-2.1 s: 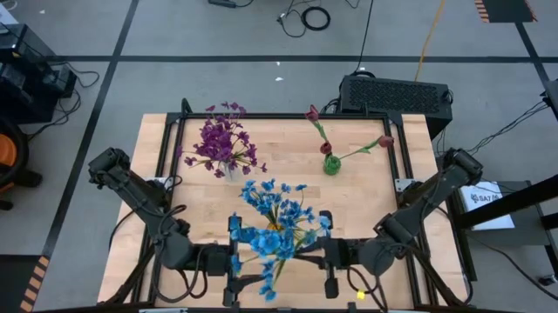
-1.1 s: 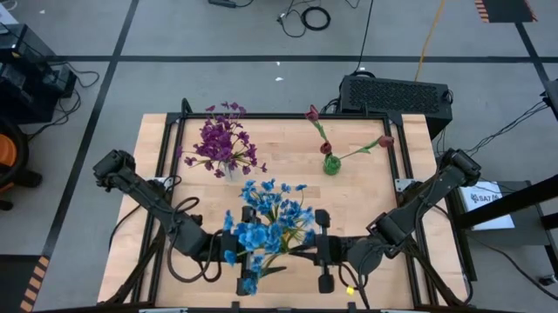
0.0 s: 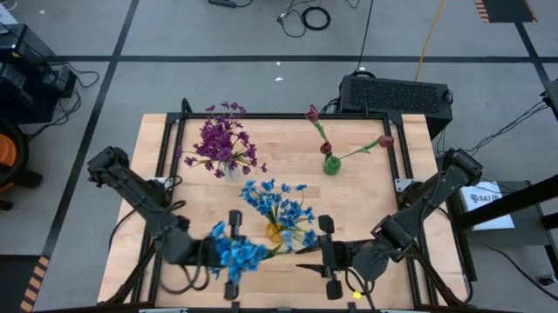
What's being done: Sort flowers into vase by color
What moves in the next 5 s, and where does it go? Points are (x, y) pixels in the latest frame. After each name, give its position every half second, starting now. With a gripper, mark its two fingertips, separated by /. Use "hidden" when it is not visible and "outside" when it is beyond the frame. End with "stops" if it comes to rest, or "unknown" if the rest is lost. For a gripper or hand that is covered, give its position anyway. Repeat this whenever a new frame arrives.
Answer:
blue flower bunch: (242, 252) (228, 268) (249, 239) (254, 237) (258, 234) (260, 234) (261, 238) stops
robot's left gripper: (276, 252)/(276, 255) (258, 262)/(258, 264) (273, 233)/(273, 234) (269, 229)/(269, 231) (276, 229)/(276, 230) (277, 227)/(278, 232) (266, 223)/(271, 243) (233, 214)/(239, 237) (217, 220)/(217, 225) (220, 214)/(220, 214) (226, 212)/(226, 212)
robot's right gripper: (296, 264)/(296, 254) (321, 282)/(317, 265) (328, 280)/(325, 264) (328, 279)/(325, 263) (328, 279)/(324, 263) (328, 279)/(324, 263) (328, 279)/(324, 263) (325, 279)/(322, 263) (334, 253)/(333, 250) (352, 230)/(352, 229) (358, 220)/(358, 220)

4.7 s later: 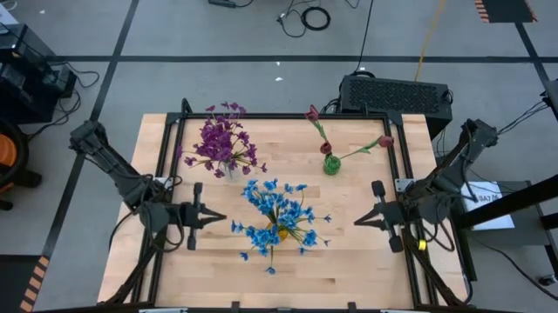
robot's left gripper: (227, 218)/(227, 218) (225, 211)/(225, 211) (224, 206)/(224, 206) (223, 209)/(223, 209) (222, 212)/(222, 212) (222, 208)/(222, 208) (218, 204)/(218, 205) (217, 201)/(217, 201) (219, 197)/(219, 197) (220, 193)/(220, 193) (217, 191)/(217, 191)
robot's right gripper: (354, 224)/(354, 224) (358, 217)/(358, 217) (356, 216)/(356, 216) (355, 219)/(355, 219) (355, 219)/(355, 219) (356, 220)/(356, 220) (362, 215)/(362, 215) (356, 209)/(356, 209) (353, 201)/(353, 201) (353, 199)/(353, 199) (352, 196)/(352, 196)

